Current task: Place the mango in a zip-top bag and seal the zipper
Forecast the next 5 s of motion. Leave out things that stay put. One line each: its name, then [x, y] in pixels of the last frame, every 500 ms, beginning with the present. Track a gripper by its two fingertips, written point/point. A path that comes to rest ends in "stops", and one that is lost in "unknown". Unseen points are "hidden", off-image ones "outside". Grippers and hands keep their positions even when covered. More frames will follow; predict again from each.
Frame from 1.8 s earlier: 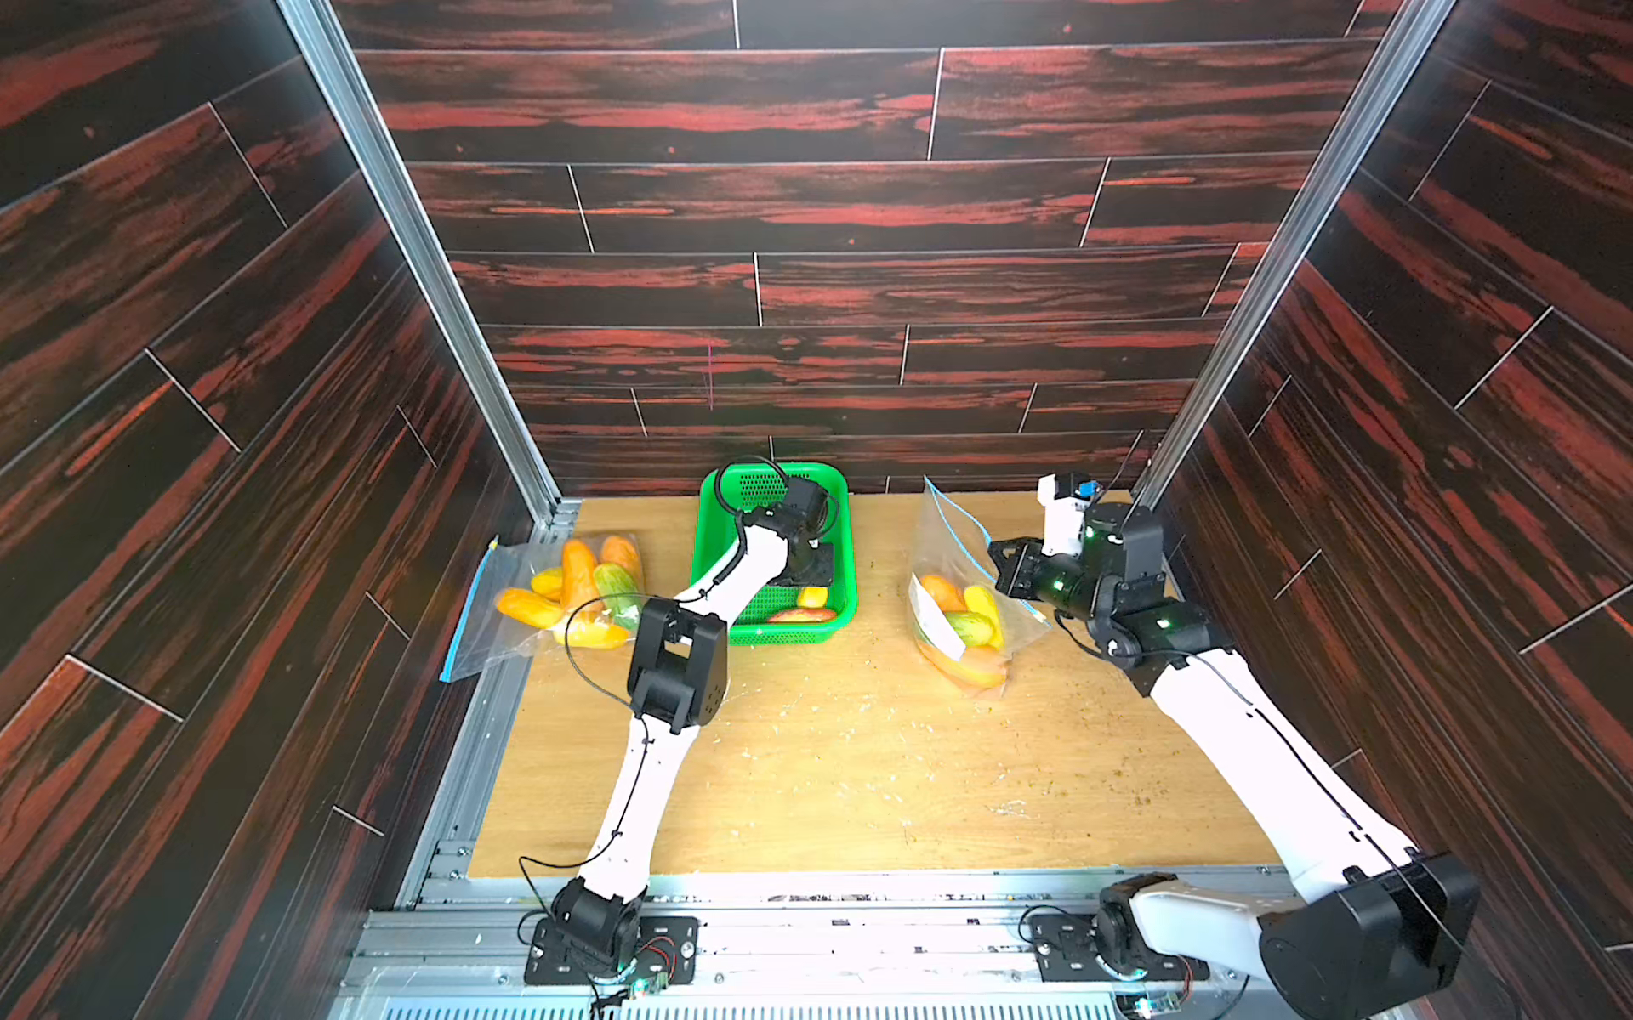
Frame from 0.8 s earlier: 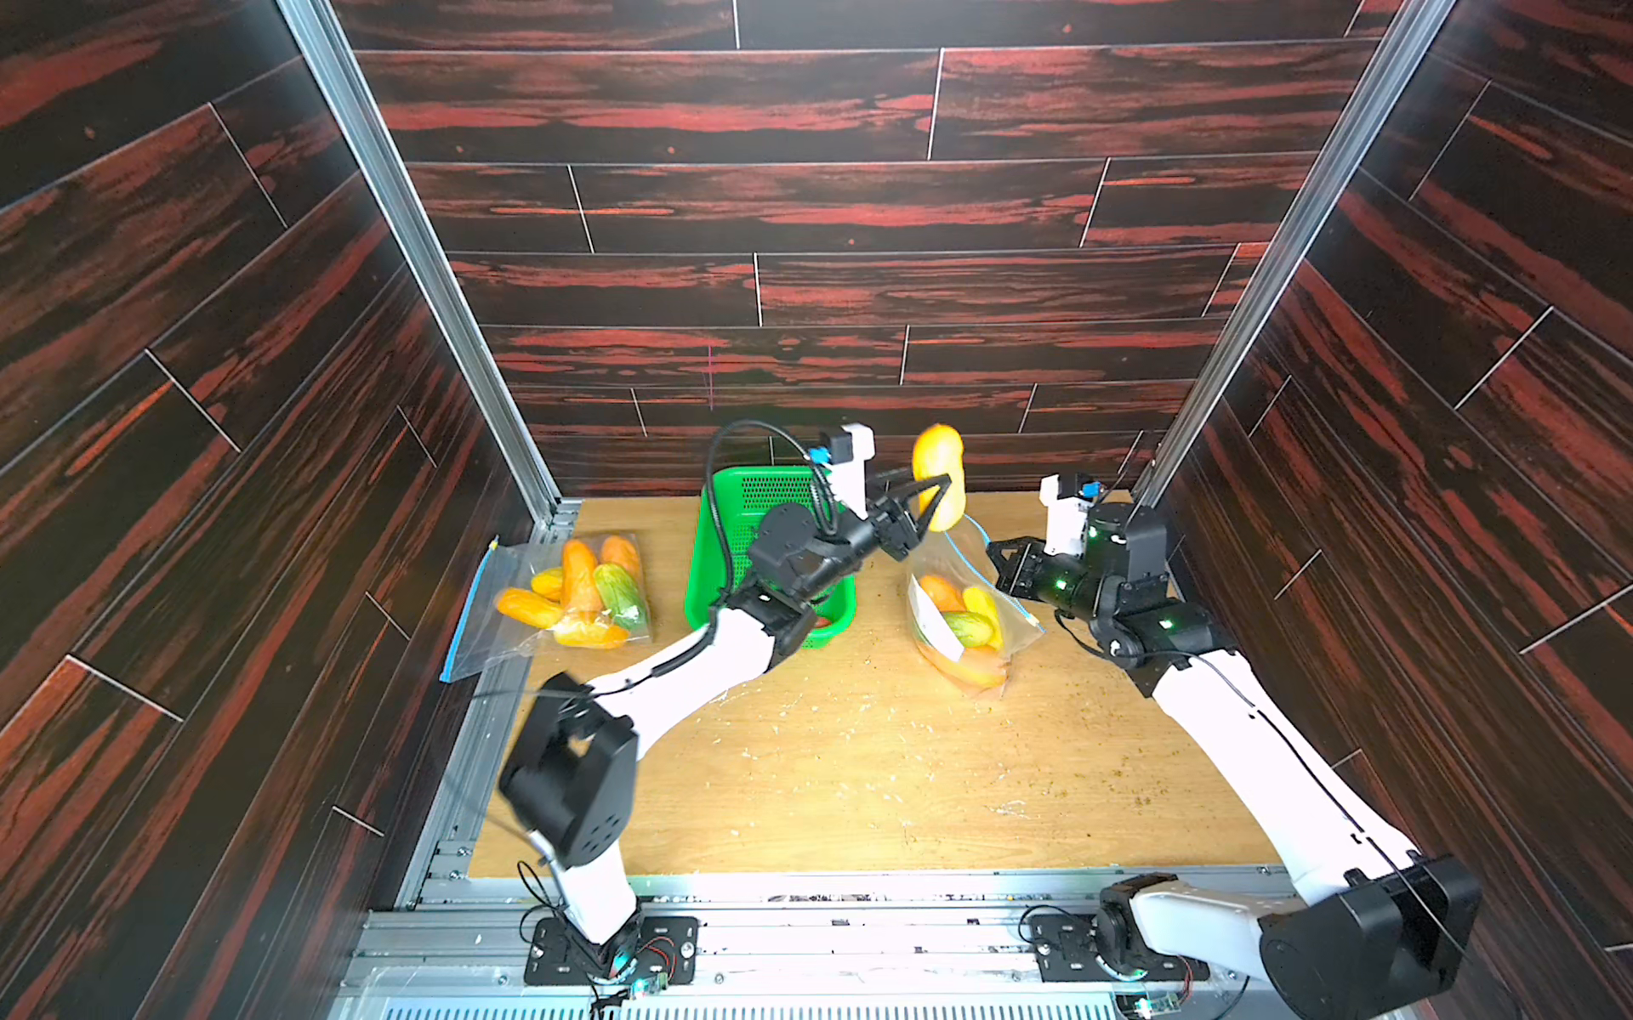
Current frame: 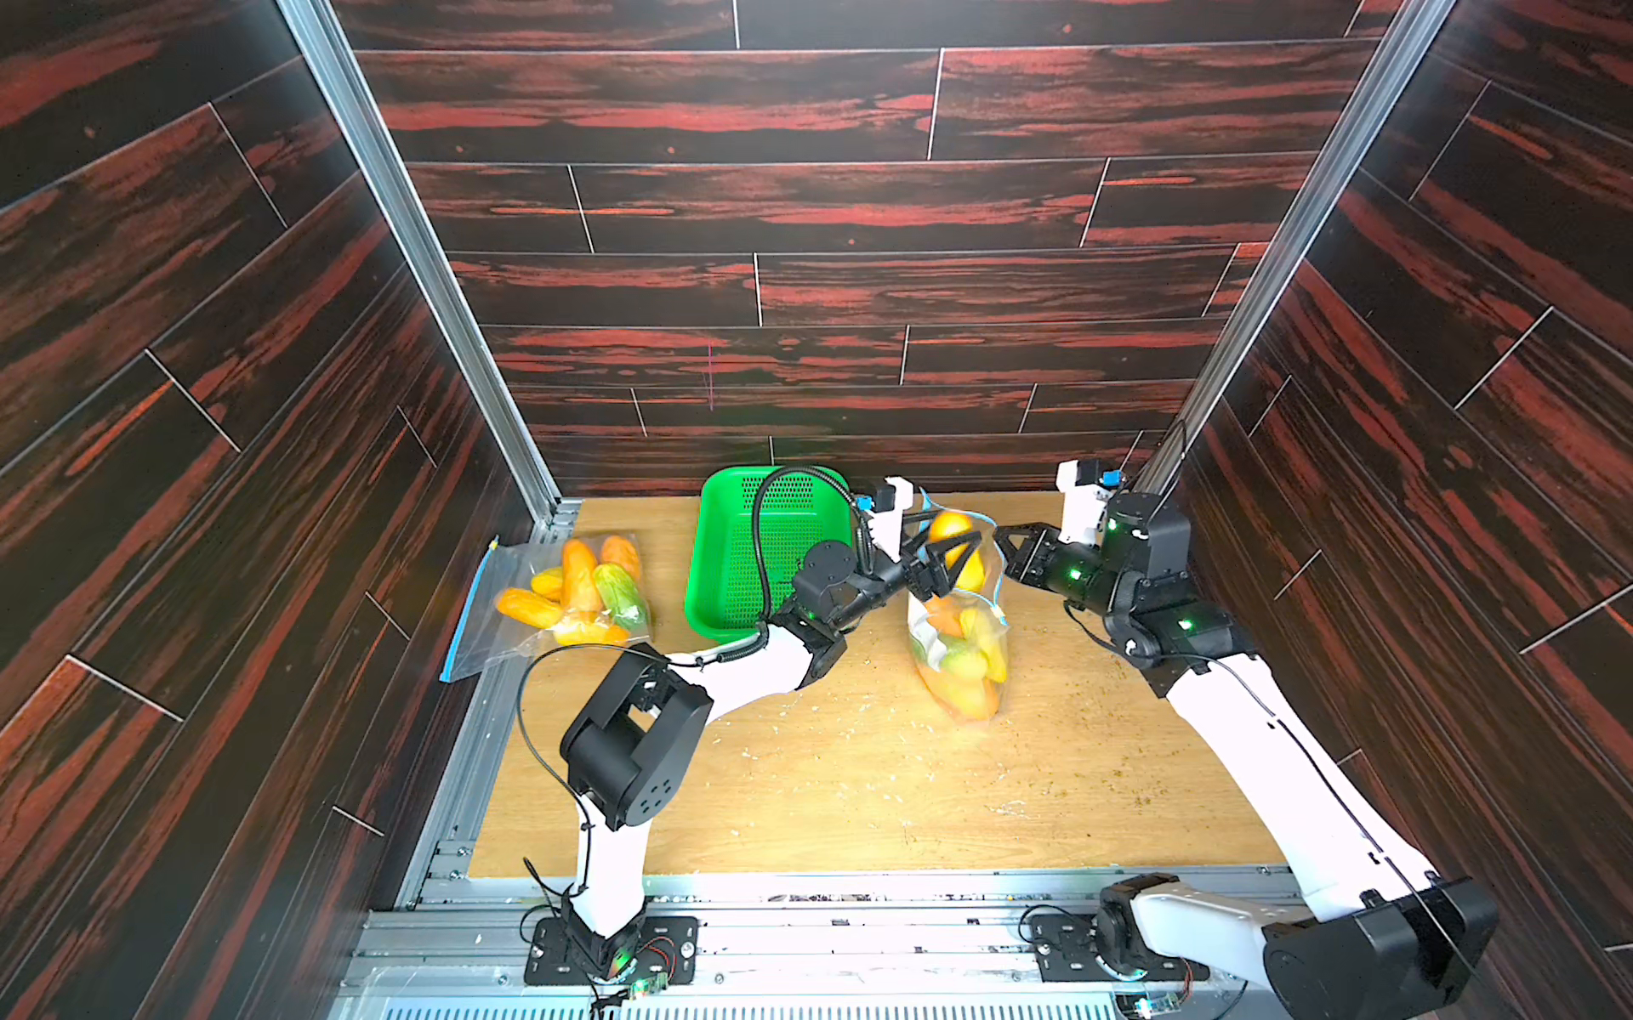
yellow mango: [957, 548] [968, 580] [980, 611] [982, 617] [982, 617] [982, 617] [982, 617] [982, 617] [980, 617] [975, 617] [957, 613]
red-orange mango: [793, 622] [793, 622] [793, 622] [793, 622] [790, 617] [779, 604] [763, 581] [759, 572] [769, 551] [792, 493] [846, 458]
robot's left gripper: [946, 514]/[978, 535] [861, 496]/[909, 510] [753, 551]/[805, 569] [770, 599]/[806, 628] [769, 602]/[802, 631] [739, 568]/[781, 583] [759, 568]/[803, 596] [741, 546]/[783, 575] [759, 564]/[777, 574] [790, 485]/[812, 490] [849, 423]/[864, 430]

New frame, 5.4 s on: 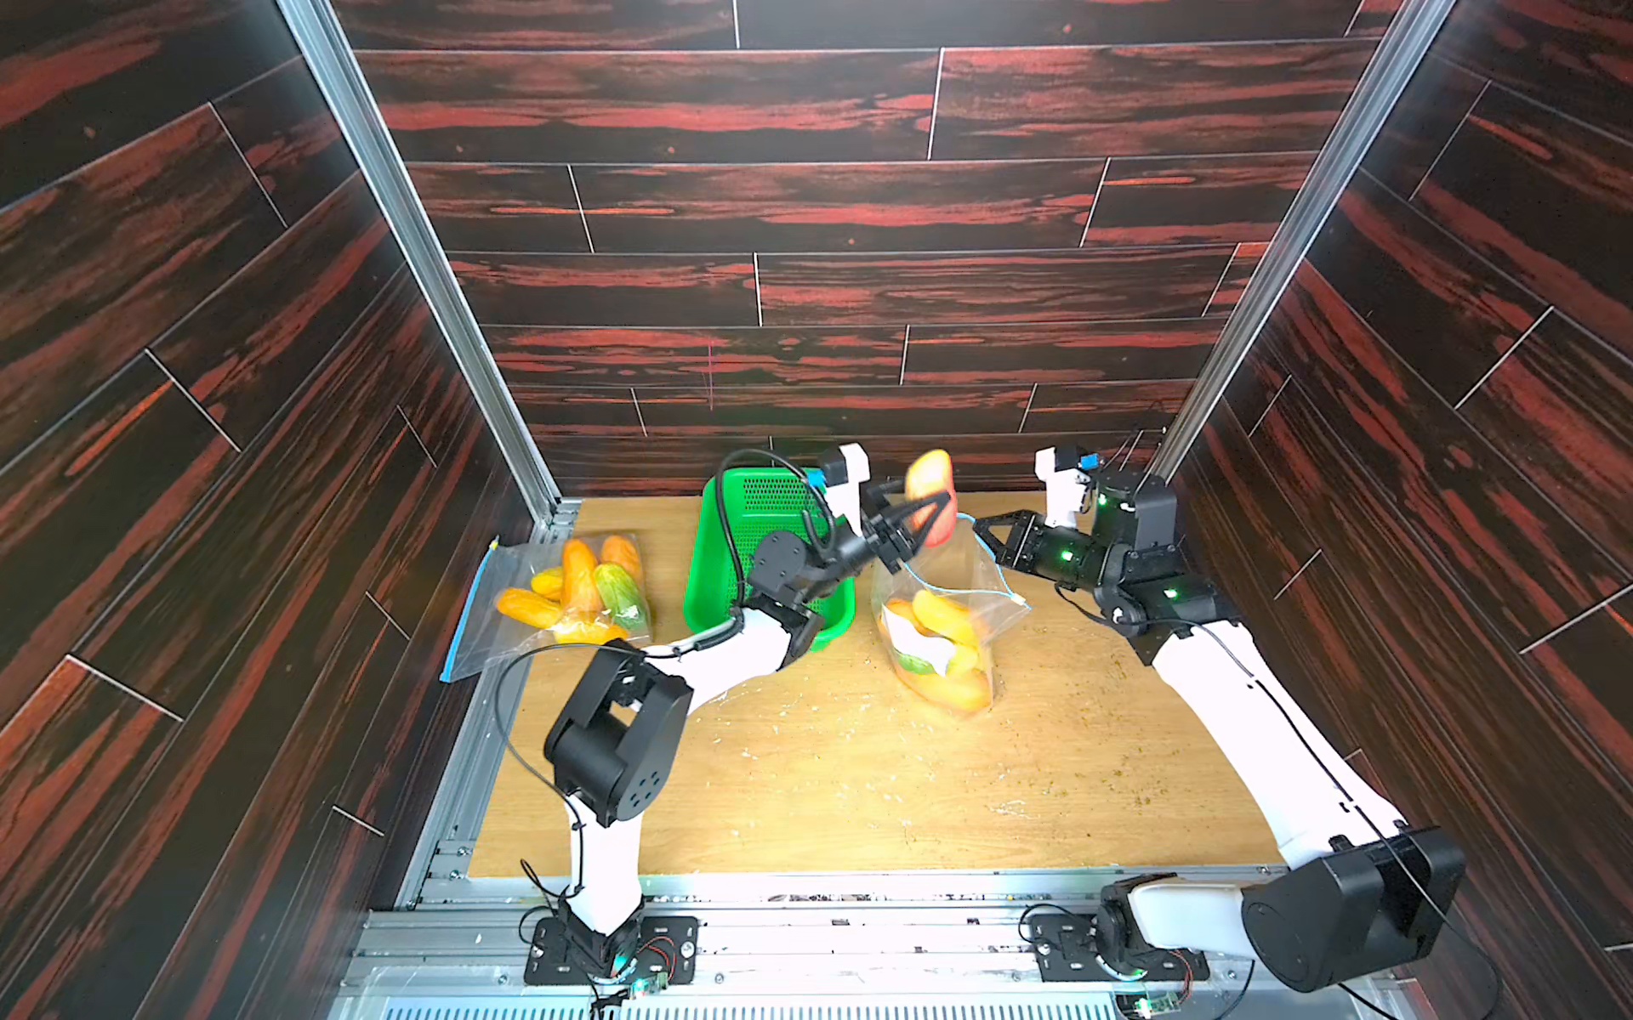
yellow mango: [947, 617] [947, 617] [946, 620] [943, 622] [938, 622] [947, 620] [949, 615] [938, 606] [931, 594] stops
red-orange mango: [931, 497] [947, 535] [947, 577] [935, 581] [929, 595] [933, 622] [933, 623] [929, 616] [929, 606] stops
robot's left gripper: [933, 477]/[946, 493] [946, 512]/[966, 534] [921, 508]/[962, 541] [828, 482]/[876, 493] [831, 532]/[864, 579] [880, 554]/[884, 565] [890, 549]/[890, 549] [883, 536]/[883, 536] [879, 526]/[879, 526] [880, 520]/[880, 520] [871, 513]/[883, 528]
robot's right gripper: [977, 524]/[977, 524] [976, 524]/[976, 524] [976, 523]/[976, 523] [963, 529]/[963, 529] [960, 531]/[960, 531] [969, 536]/[969, 536] [975, 528]/[985, 530] [1015, 567]/[1040, 570] [1026, 591]/[1047, 590] [1026, 570]/[1037, 566] [1029, 560]/[1029, 560]

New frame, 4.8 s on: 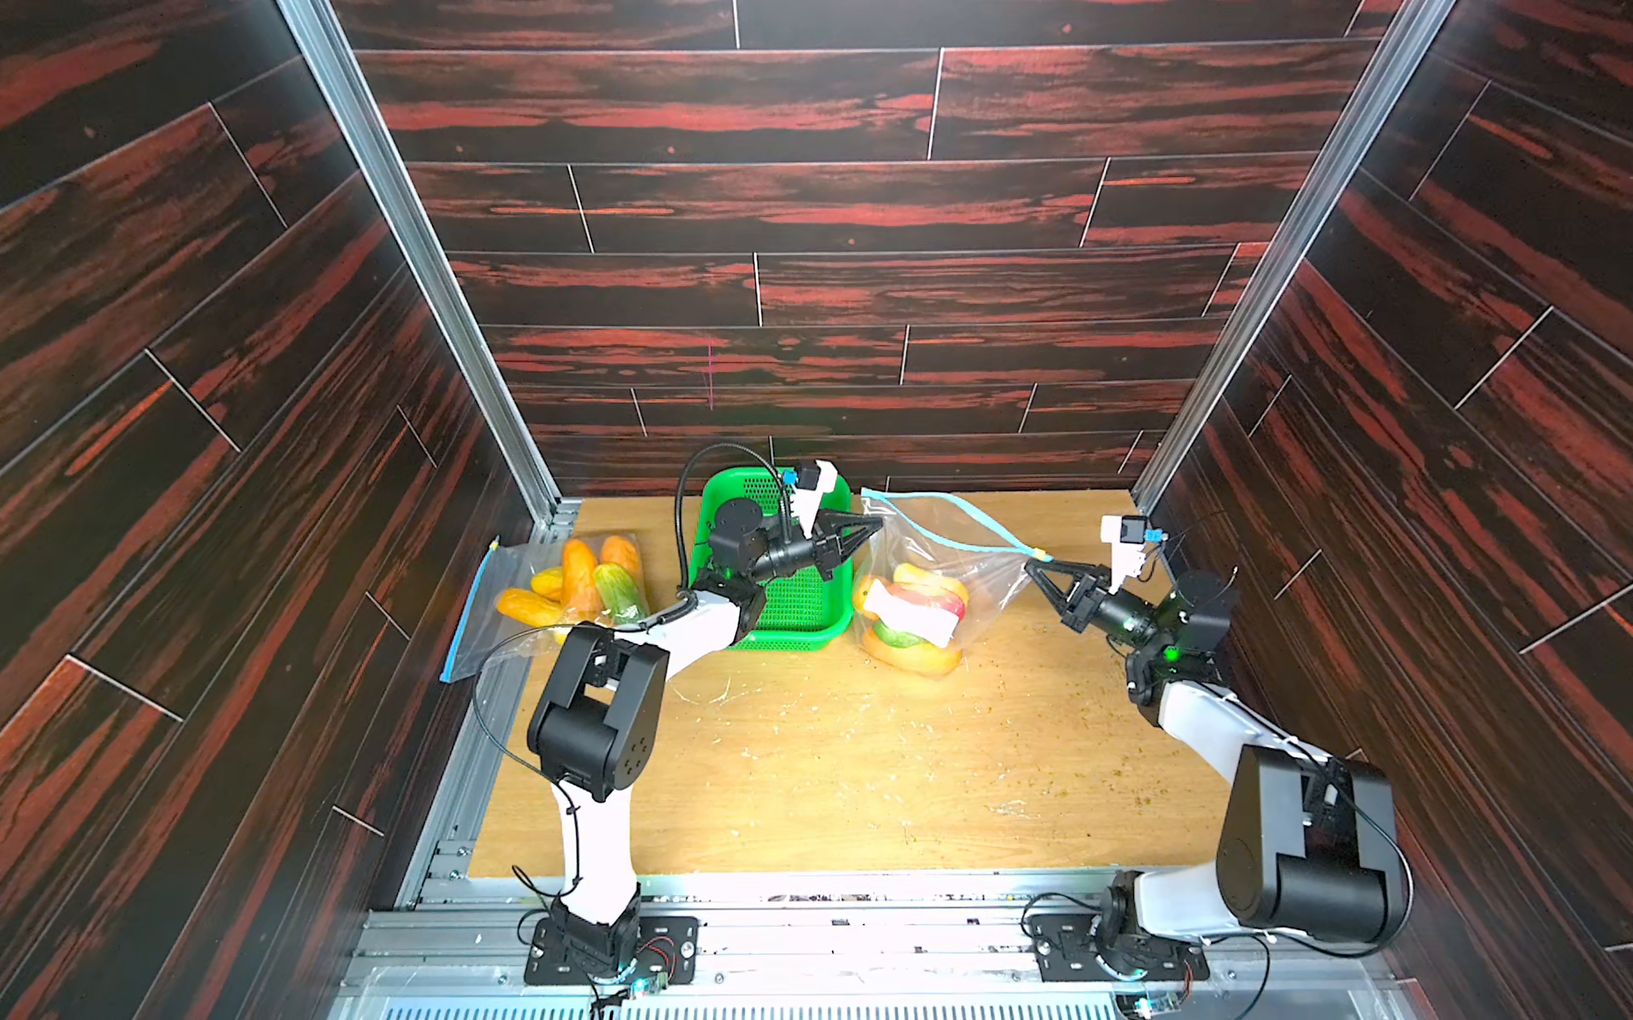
yellow mango: [929, 586] [949, 597] [953, 606] stops
red-orange mango: [929, 599] [942, 609] [947, 617] stops
clear zip-top bag with fruit: [934, 581] [939, 592] [942, 607] [944, 622] stops
robot's left gripper: [880, 521]/[880, 521] [845, 491]/[878, 530] [946, 501]/[959, 576] [973, 564]/[969, 612] [988, 568]/[982, 609] [989, 572]/[985, 607] [988, 588]/[986, 606] [986, 590]/[985, 600] [988, 586]/[987, 603] [993, 581]/[993, 590] [984, 580]/[983, 585]
robot's right gripper: [1027, 564]/[1028, 563] [1025, 551]/[1025, 551] [1010, 557]/[1010, 557] [988, 578]/[988, 578] stops

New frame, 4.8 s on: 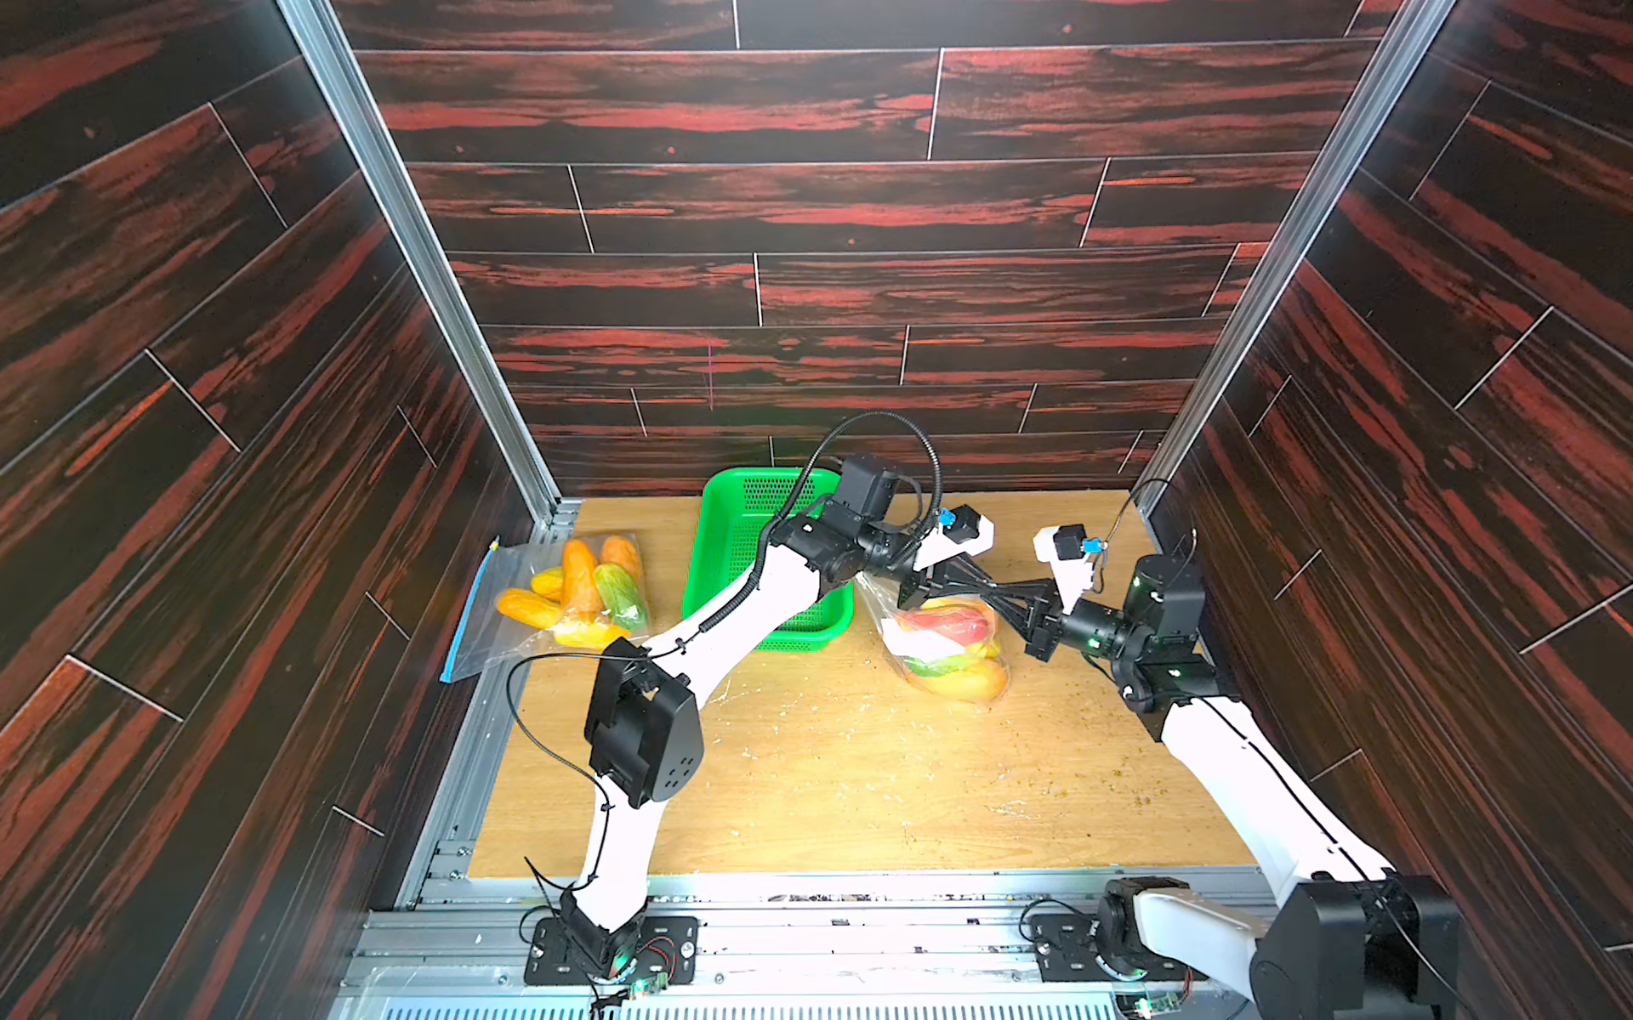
red-orange mango: [952, 625] [949, 622] [942, 627] [934, 632] [931, 632] [931, 632] [922, 628] [918, 627] stops
robot's left gripper: [990, 583]/[989, 589] [974, 579]/[974, 584] [978, 573]/[978, 579] [978, 573]/[978, 578] [966, 567]/[966, 572] [965, 565]/[965, 570] [964, 567]/[964, 573] [954, 564]/[954, 569] [934, 562]/[934, 567] [944, 556]/[944, 561] [954, 547]/[954, 556]
robot's right gripper: [982, 591]/[982, 591] [990, 575]/[990, 575] [972, 596]/[984, 581] [964, 581]/[964, 581] [971, 574]/[971, 574] [943, 594]/[963, 571] [938, 581]/[940, 579] [943, 581]/[943, 581] [935, 589]/[946, 574] [925, 588]/[944, 562] [927, 567]/[927, 567]

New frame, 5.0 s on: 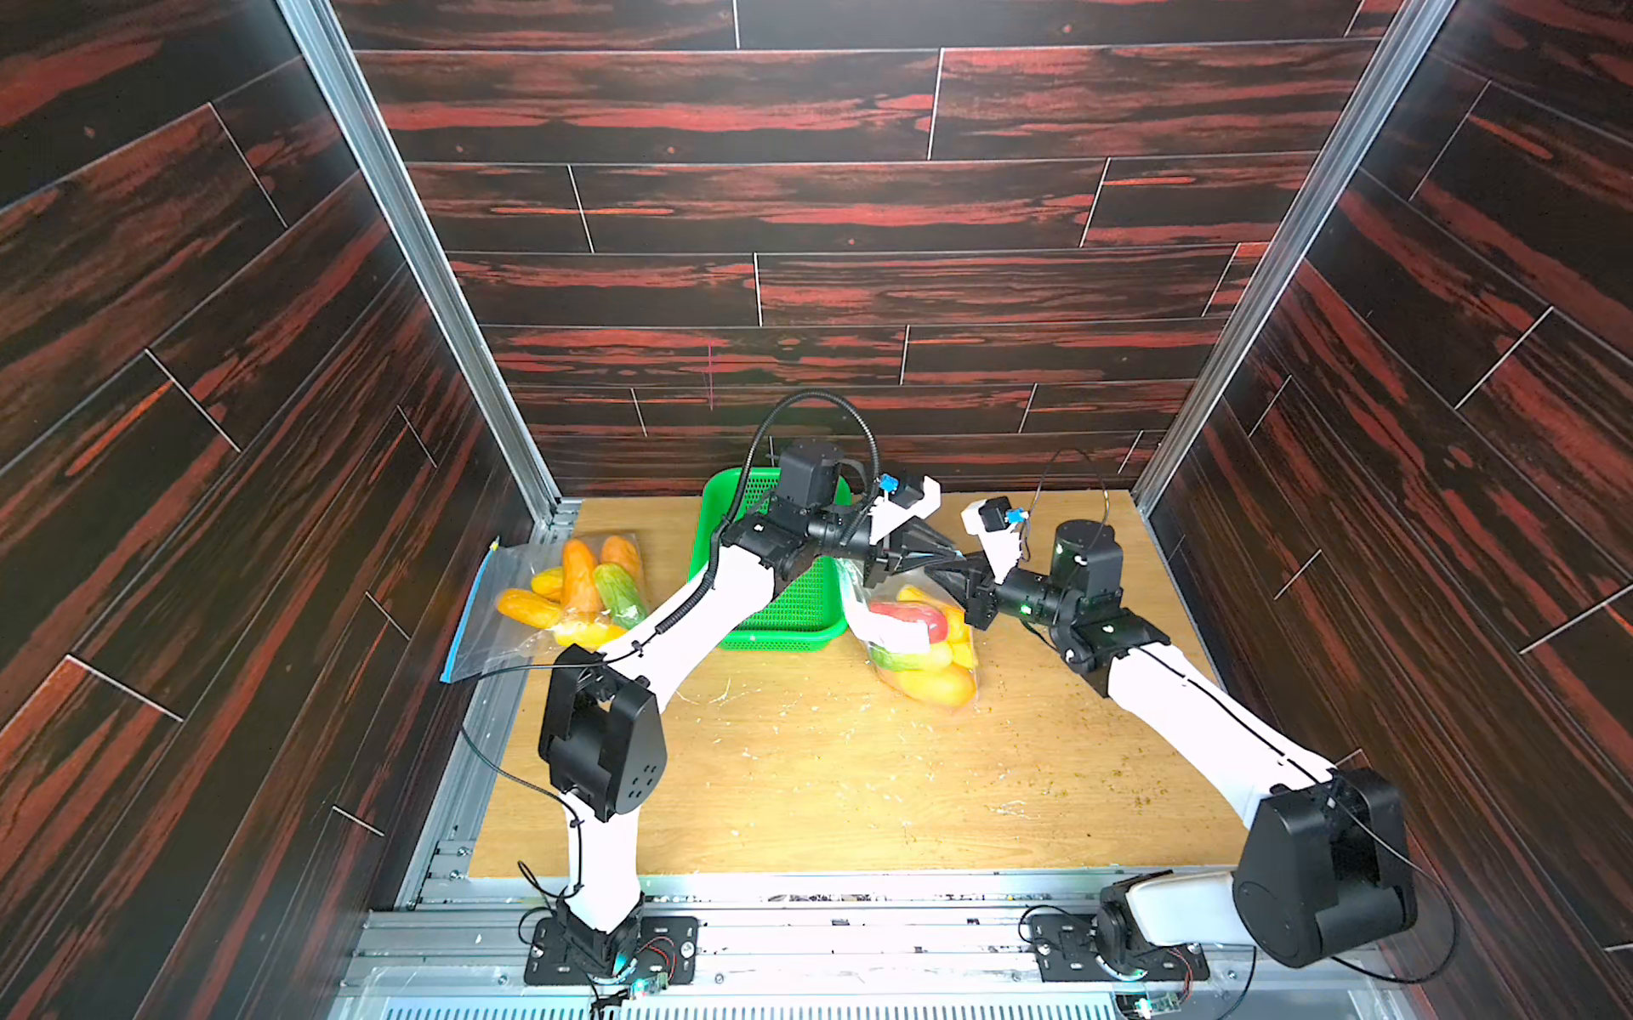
yellow mango: [934, 609] [957, 609] [977, 617] [978, 623] [979, 625] [971, 620] [954, 609] [950, 636] [959, 658] stops
red-orange mango: [908, 620] [944, 615] [964, 615] [958, 620] [959, 620] hidden [934, 576] [947, 592] [958, 613] stops
clear zip-top bag with fruit: [911, 622] [944, 599] [964, 597] [956, 604] [955, 605] [947, 599] [942, 579] [939, 601] [948, 628] stops
robot's left gripper: [954, 547]/[954, 556] [896, 459]/[943, 497] [857, 474]/[912, 498] [926, 569]/[974, 610] [960, 566]/[1019, 603] [971, 572]/[971, 572] [954, 525]/[954, 525] [972, 552]/[972, 552] stops
robot's right gripper: [927, 567]/[927, 567] [1002, 541]/[1002, 541] [1015, 543]/[1015, 543] [955, 526]/[979, 535] [983, 522]/[1007, 534] [1073, 522]/[1101, 536] [1034, 559]/[1060, 537] [996, 544]/[1010, 510] [980, 553]/[984, 528] [978, 547]/[978, 545] [970, 558]/[972, 540]

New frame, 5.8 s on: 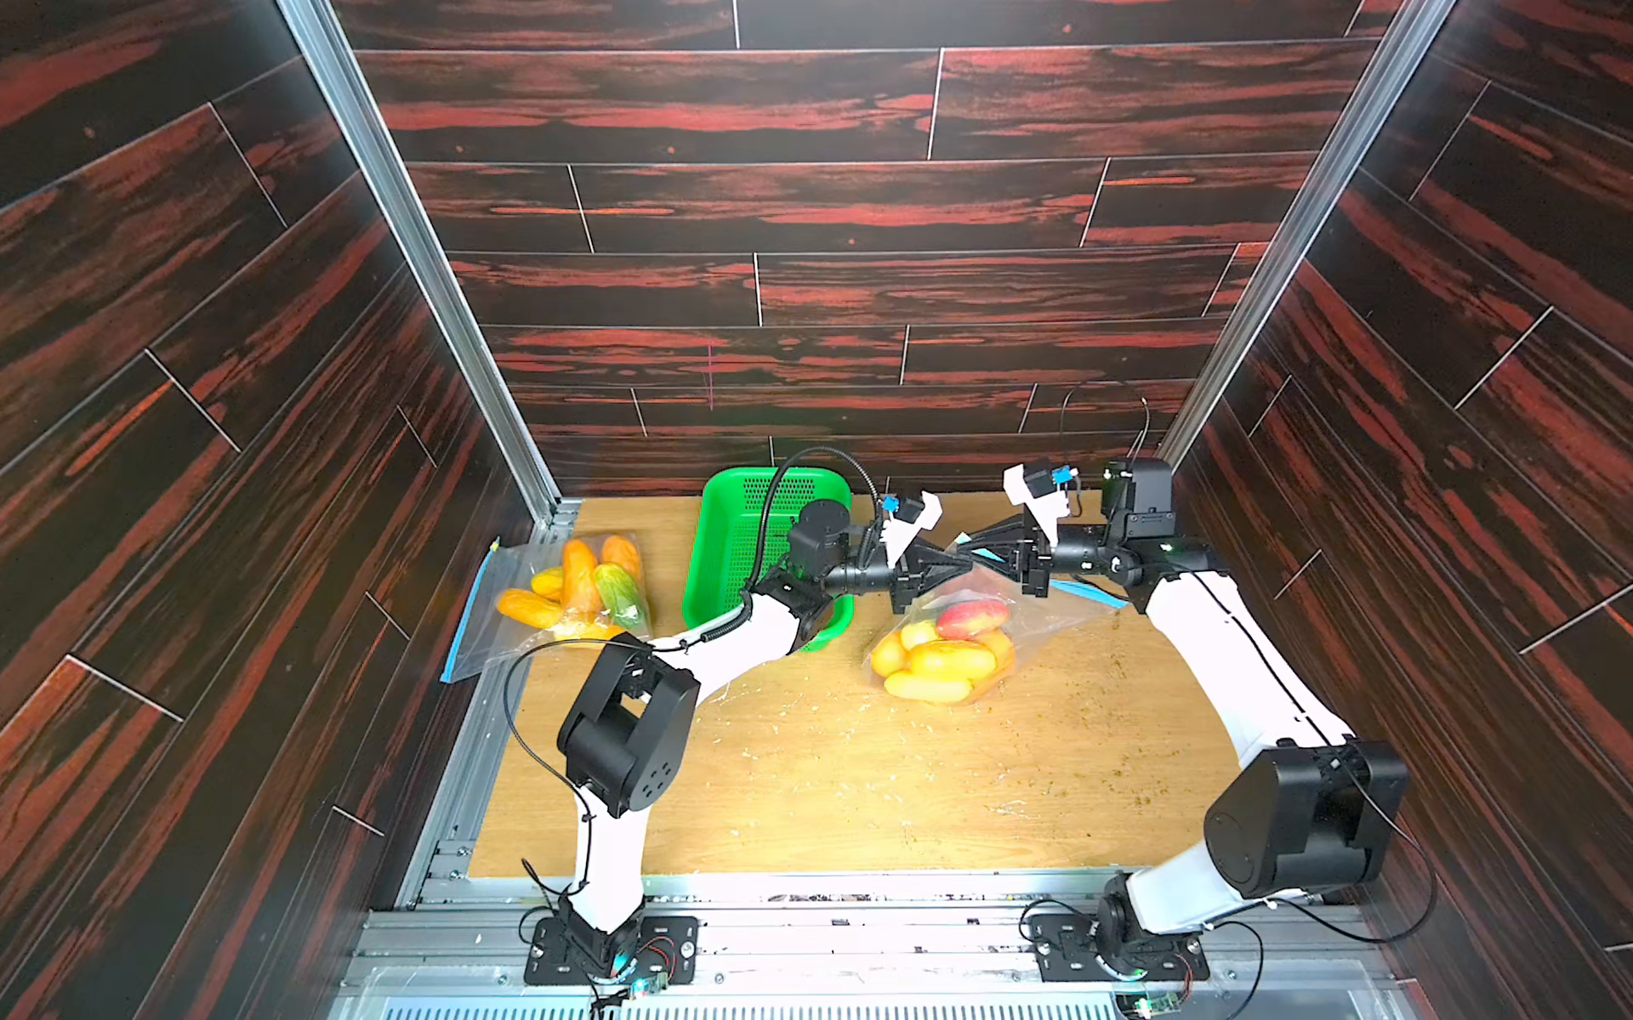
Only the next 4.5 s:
robot's left gripper: [970, 564]/[970, 564] [962, 557]/[962, 557] [960, 543]/[962, 555] [962, 552]/[963, 560] [961, 550]/[962, 562] [927, 541]/[935, 565] [922, 539]/[926, 551] [926, 543]/[926, 543] stops
robot's right gripper: [959, 547]/[959, 545] [958, 547]/[958, 546] [955, 551]/[956, 549] [954, 557]/[955, 551] [954, 561]/[955, 548] [949, 566]/[951, 550] [942, 559]/[943, 542] [926, 546]/[927, 536] stops

